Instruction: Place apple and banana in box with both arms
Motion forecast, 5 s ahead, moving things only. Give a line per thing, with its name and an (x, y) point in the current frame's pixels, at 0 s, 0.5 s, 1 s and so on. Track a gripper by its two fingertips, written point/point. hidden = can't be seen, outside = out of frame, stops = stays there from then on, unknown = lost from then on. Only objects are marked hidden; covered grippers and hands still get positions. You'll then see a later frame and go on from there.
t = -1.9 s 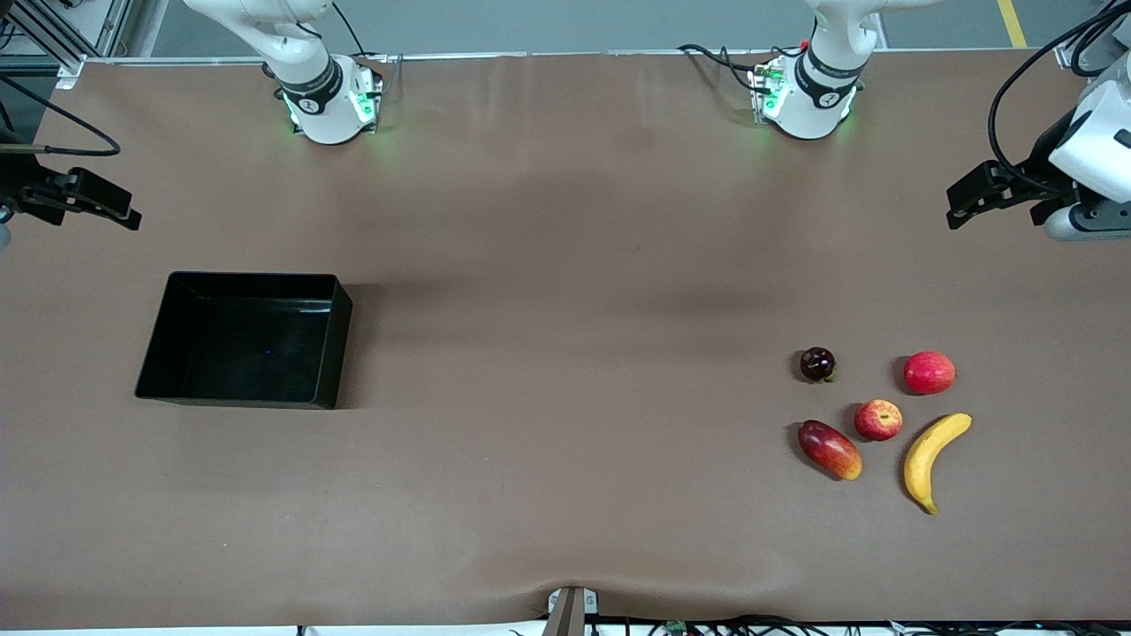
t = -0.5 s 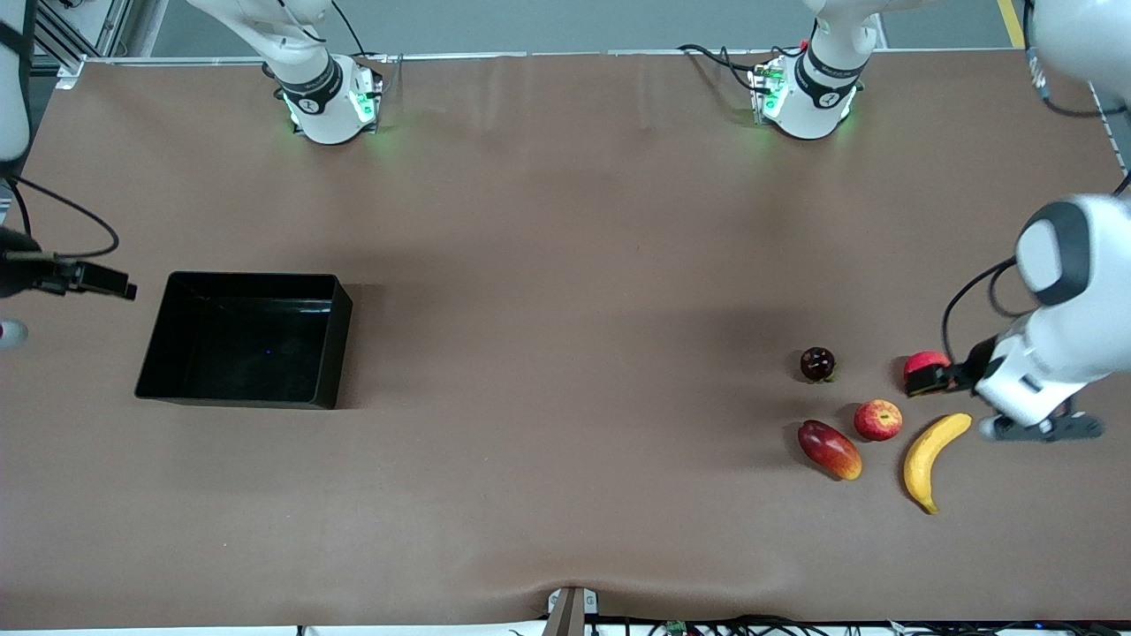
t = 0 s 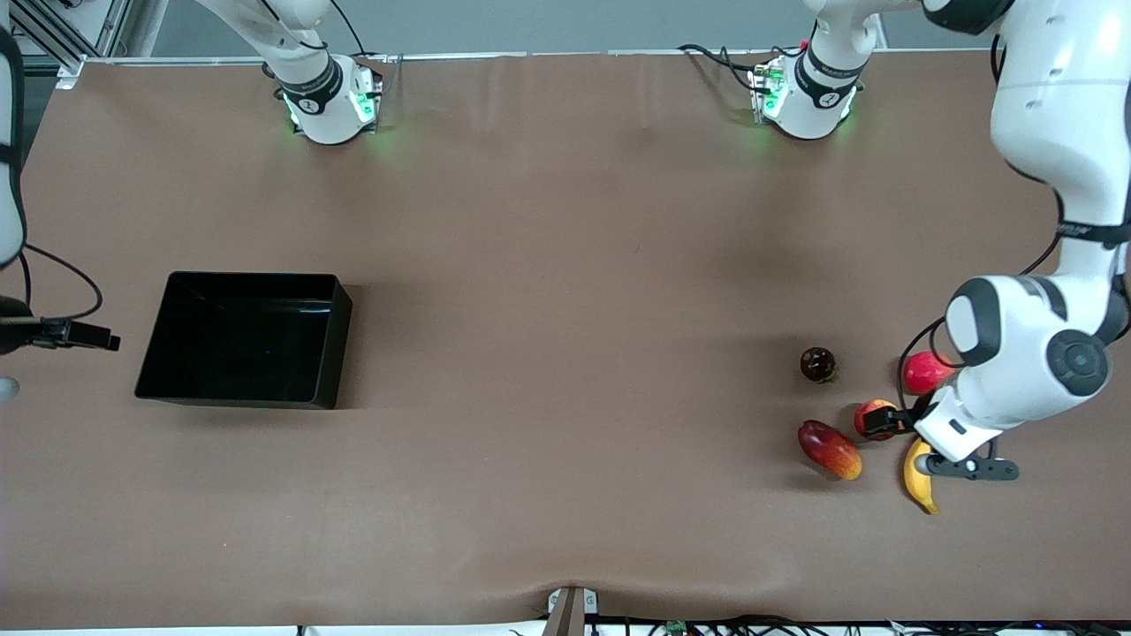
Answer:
black box: (244, 339) (244, 339) (244, 339) (244, 339) (246, 336) (298, 342) (402, 331) (508, 327) (581, 330) (608, 331) (608, 332)
red-yellow apple: (878, 420) (878, 420) (878, 420) (878, 420) (882, 420) (920, 414) (919, 386) (891, 357) (811, 332) (733, 319) (668, 314)
robot's left gripper: (867, 433)/(919, 438) (864, 431)/(915, 438) (863, 424)/(913, 431) (855, 418)/(902, 424) (863, 420)/(900, 424) (896, 416)/(938, 420) (899, 385)/(945, 384) (865, 354)/(910, 350) (791, 333)/(833, 324) (698, 319)/(737, 310) (648, 313)/(687, 311)
robot's right gripper: (58, 343)/(114, 345) (81, 357)/(129, 358) (122, 345)/(161, 345) (154, 342)/(161, 342) (157, 337)/(160, 337) (202, 341)/(205, 341) (302, 339)/(305, 339) (420, 326)/(424, 326) (504, 322)/(507, 322) (517, 327)/(529, 328) (485, 313)/(531, 315)

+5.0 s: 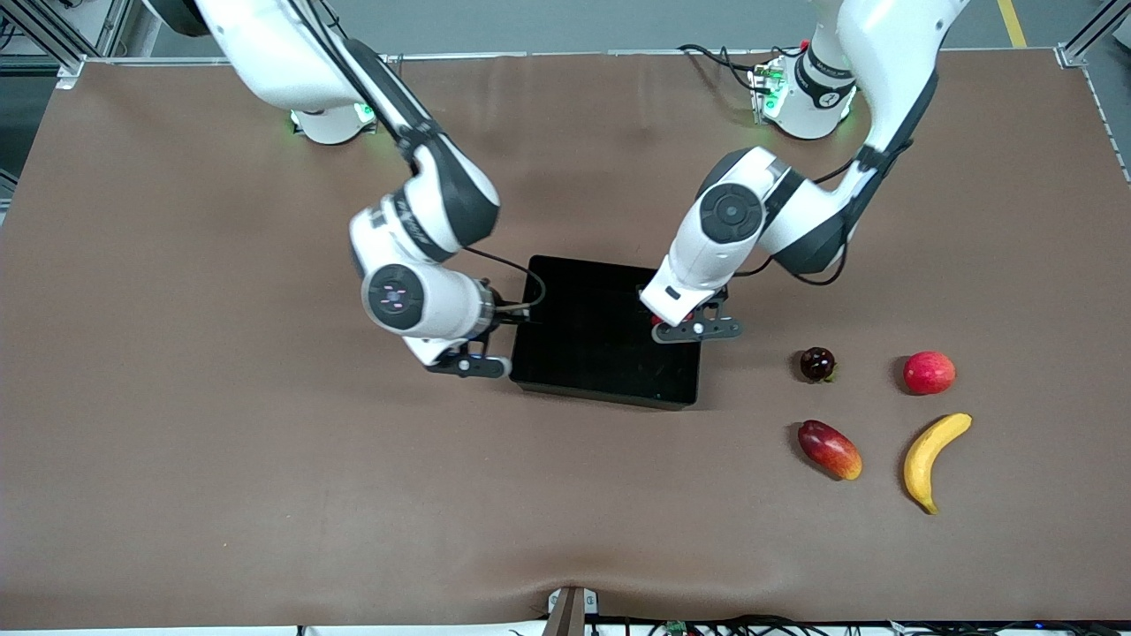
yellow banana: (931, 461) (931, 461) (931, 461) (931, 461) (931, 461) (931, 461) (931, 461) (932, 462) (933, 463) (950, 461) (969, 460)
robot's left gripper: (648, 313)/(687, 311) (641, 317)/(676, 316) (634, 319)/(668, 318) (631, 327)/(677, 323) (667, 339)/(723, 334) (811, 382)/(872, 382) (861, 428)/(918, 434) (903, 454)/(956, 468) (904, 459)/(938, 471) (941, 469)/(963, 479) (952, 449)/(977, 461)
robot's right gripper: (485, 313)/(531, 315) (390, 307)/(446, 312) (211, 294)/(270, 311) (119, 260)/(187, 275) (97, 236)/(166, 242) (106, 226)/(175, 230) (94, 231)/(167, 232) stops

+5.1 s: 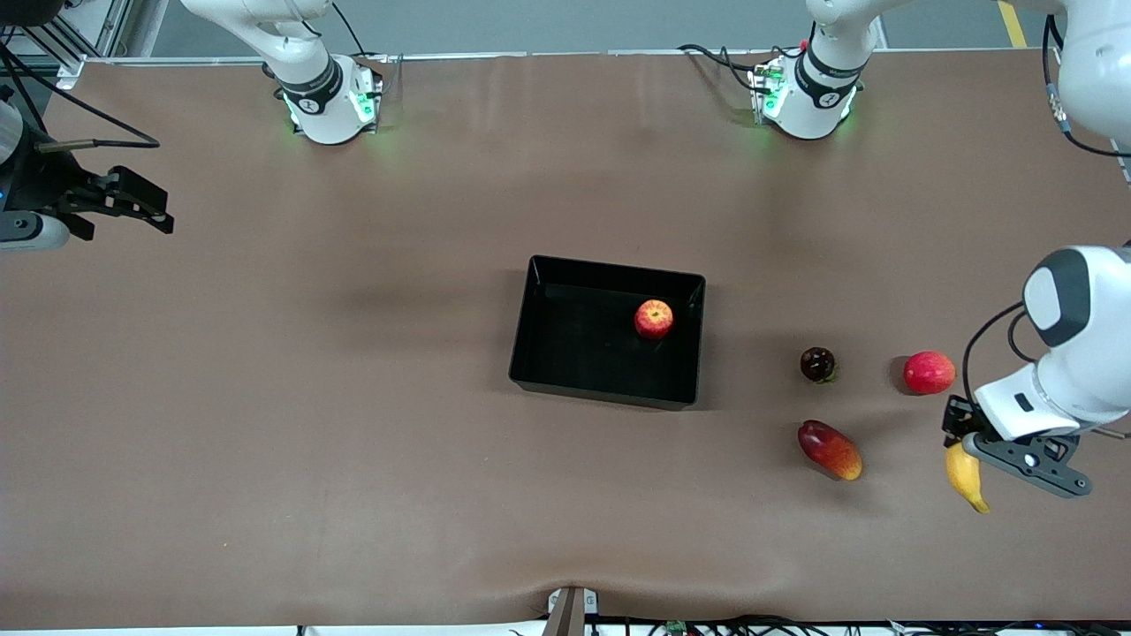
yellow banana: (972, 459) (826, 410) (692, 354) (613, 322) (581, 323) (578, 331) stops
robot's left gripper: (947, 443)/(972, 455) (802, 404)/(826, 409) (661, 352)/(684, 355) (583, 317)/(604, 320) (556, 328)/(575, 331) (554, 334)/(572, 337) (550, 335)/(579, 341) (561, 355)/(611, 363) (687, 377)/(749, 373) (800, 369)/(871, 363) (869, 312)/(945, 308)
robot's right gripper: (96, 233)/(169, 227) (79, 233)/(152, 229) (80, 236)/(153, 231) (76, 235)/(150, 231) (74, 235)/(148, 231) (75, 235)/(149, 230) (55, 233)/(129, 231) (40, 232)/(113, 232) stops

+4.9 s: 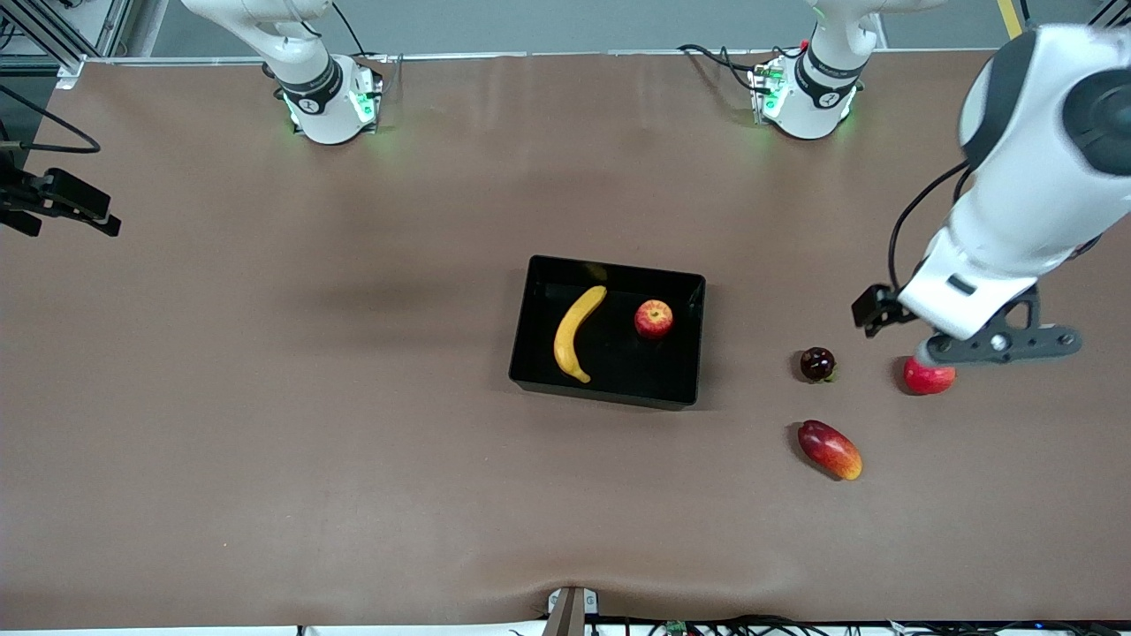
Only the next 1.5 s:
robot's left gripper: (867, 332)/(943, 327) (881, 246)/(958, 245) (916, 188)/(991, 188) (916, 191)/(991, 194)

